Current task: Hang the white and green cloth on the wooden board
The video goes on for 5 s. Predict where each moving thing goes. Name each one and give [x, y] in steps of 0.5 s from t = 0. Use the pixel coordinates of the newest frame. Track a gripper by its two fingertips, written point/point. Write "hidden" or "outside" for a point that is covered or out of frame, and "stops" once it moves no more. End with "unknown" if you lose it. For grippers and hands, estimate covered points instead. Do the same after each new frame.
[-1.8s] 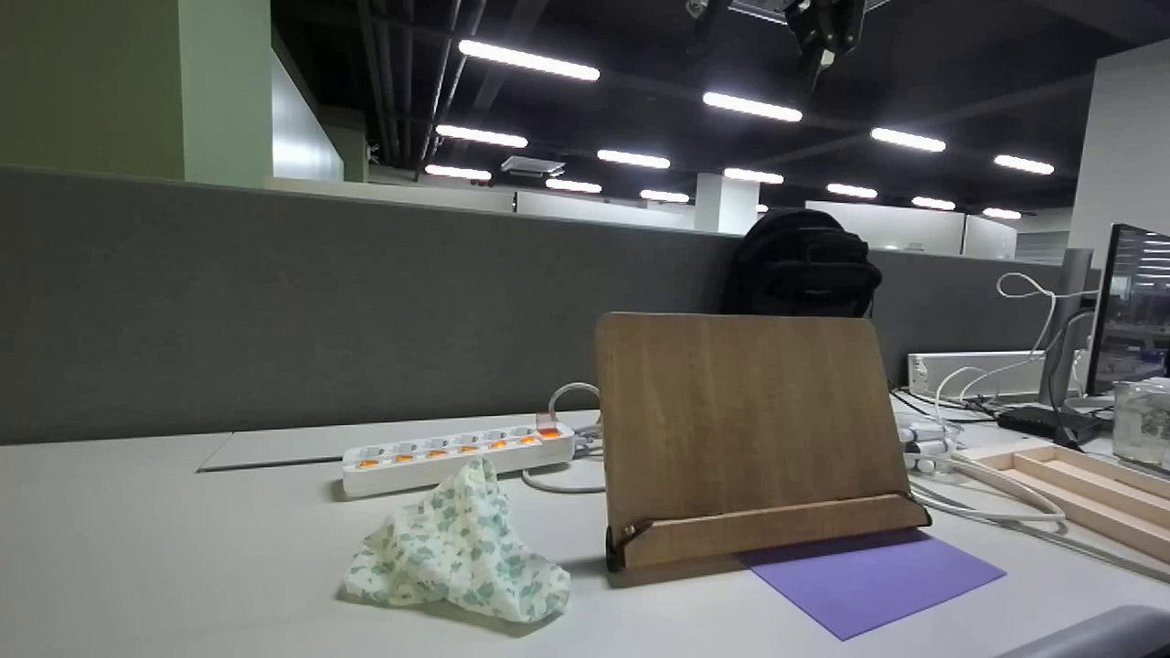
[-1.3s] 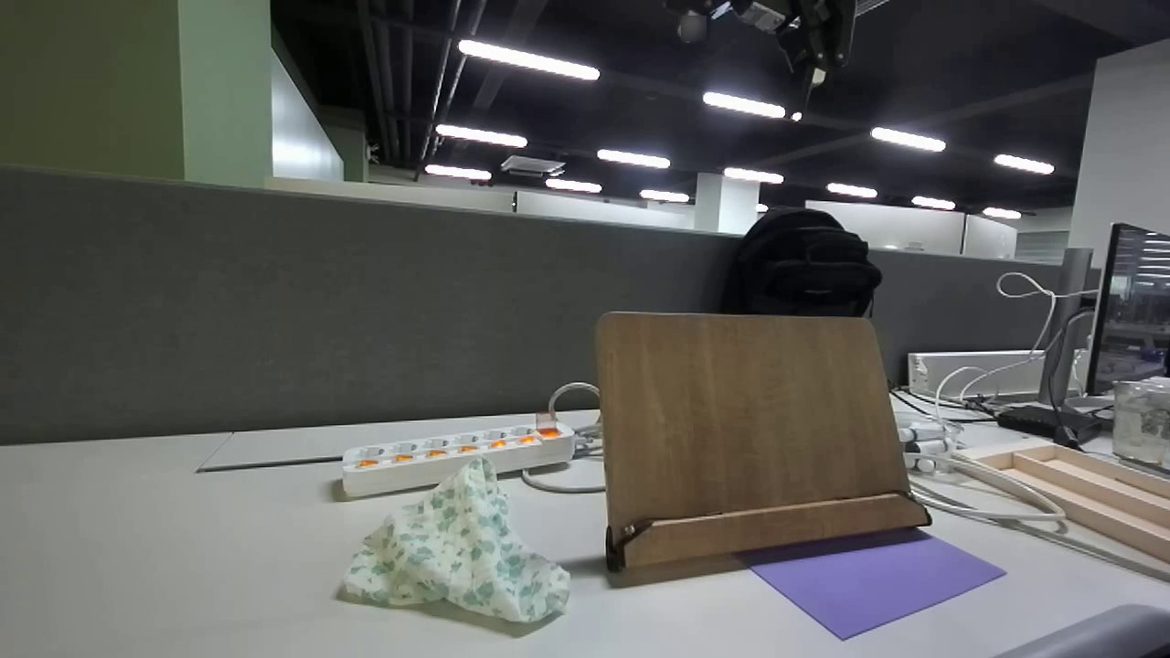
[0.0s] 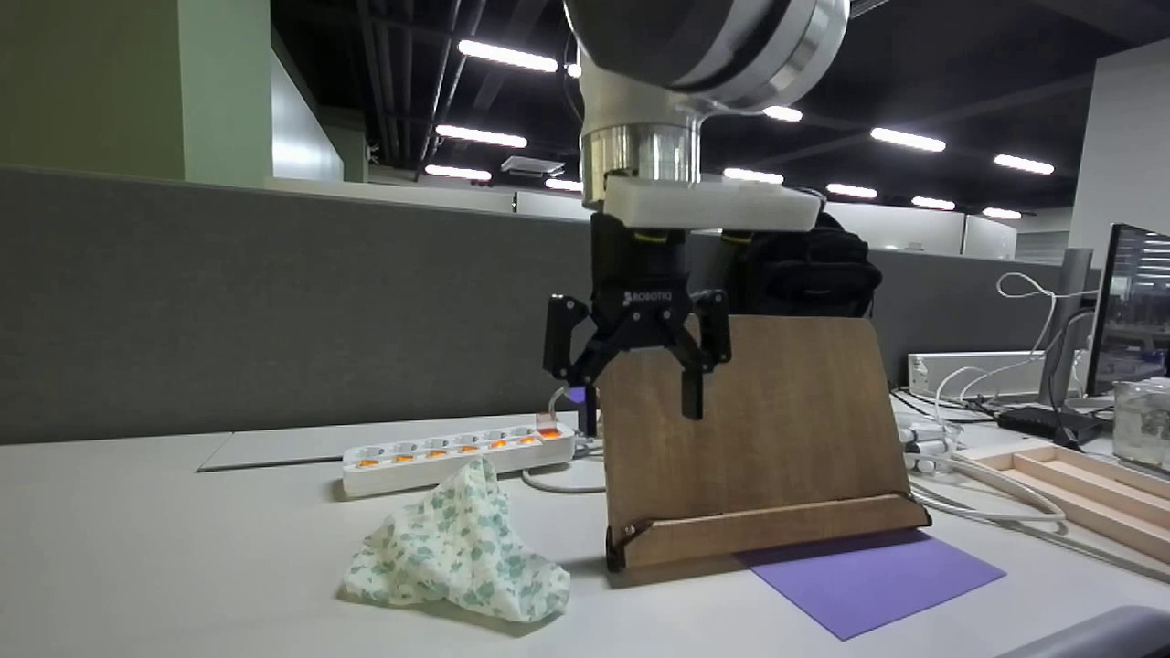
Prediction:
white and green patterned cloth: [457, 552] [457, 552] [457, 552] [457, 552] [457, 552] [457, 552] [455, 554] [448, 551] [438, 539] [468, 441] [514, 370]
gripper: [686, 417]/[592, 432] [664, 509]/[567, 529] [607, 545]/[510, 566] [608, 548]/[511, 569] [604, 545]/[508, 566] [555, 501]/[465, 515] [512, 514]/[429, 529] [450, 534]/[410, 539] [421, 509]/[419, 509] [462, 370]/[460, 370] [564, 285]/[563, 284]

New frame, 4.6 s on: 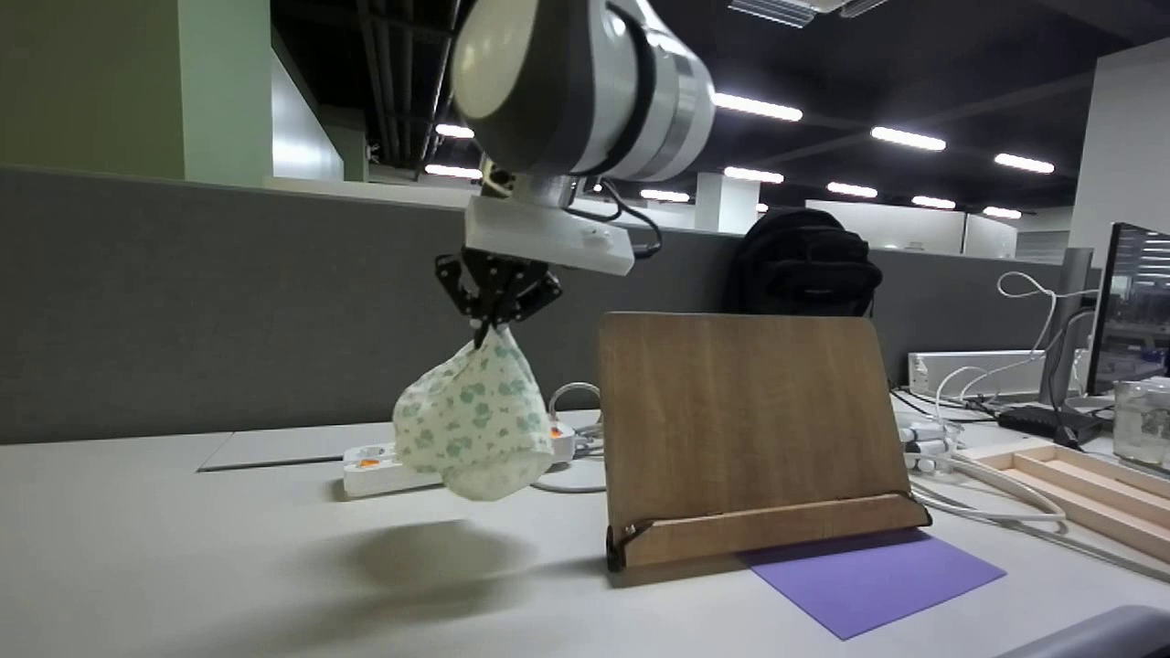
white and green patterned cloth: [475, 419] [523, 357] [571, 296] [620, 242] [631, 261] [637, 256] [639, 255] [638, 267] [654, 305] [716, 326] [728, 349]
gripper: [481, 344]/[479, 344] [577, 273]/[575, 272] [589, 194]/[587, 193] [621, 162]/[619, 161] [624, 184]/[623, 183] [624, 182]/[622, 181] [648, 173]/[647, 172] [628, 203]/[627, 202] [654, 243]/[653, 243] [709, 266]/[708, 266] [733, 298]/[731, 297]

